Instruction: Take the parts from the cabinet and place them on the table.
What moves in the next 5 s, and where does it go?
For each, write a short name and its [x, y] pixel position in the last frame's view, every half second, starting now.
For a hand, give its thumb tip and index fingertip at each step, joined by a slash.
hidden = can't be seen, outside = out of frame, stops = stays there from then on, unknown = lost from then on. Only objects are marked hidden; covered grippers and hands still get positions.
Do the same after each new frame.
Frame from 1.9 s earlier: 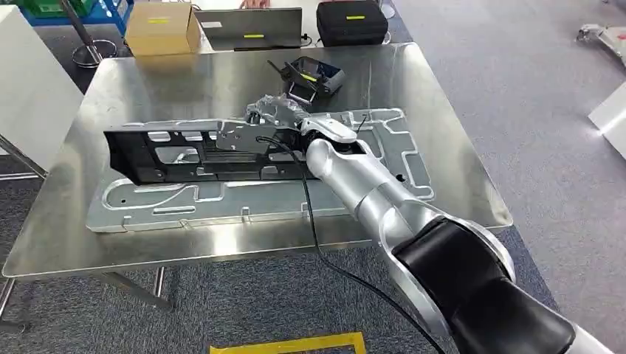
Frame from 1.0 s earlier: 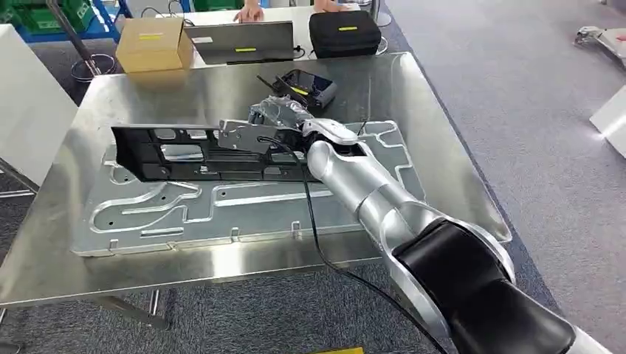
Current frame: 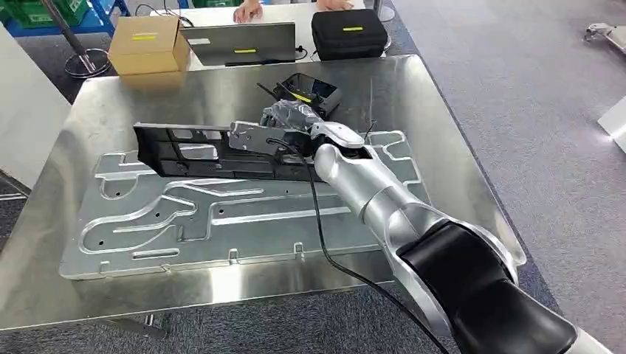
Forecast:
black plastic panel: [236, 154] [239, 156] [238, 161] [232, 169] [227, 178] [225, 185] [230, 190] [235, 195] [230, 194] [227, 179] [232, 154]
five-fingered robot hand: [265, 138]/[263, 117] [266, 145]/[267, 123] [264, 153]/[264, 128] [257, 162]/[252, 132] [249, 171]/[240, 135] [256, 170]/[257, 121] [286, 155]/[317, 81] [316, 140]/[378, 41] [427, 204]/[484, 122] [534, 289]/[547, 209] [547, 310]/[537, 236]

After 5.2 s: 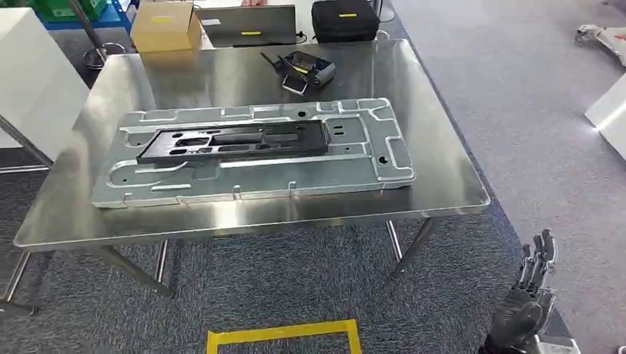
black plastic panel: [236, 142] [279, 113] [328, 94] [381, 84] [436, 90] [493, 99] [553, 116] [598, 127] [616, 140] hidden hidden
five-fingered robot hand: [538, 307]/[526, 245] [492, 301]/[499, 270] [455, 311]/[468, 285] outside outside outside outside outside outside outside outside

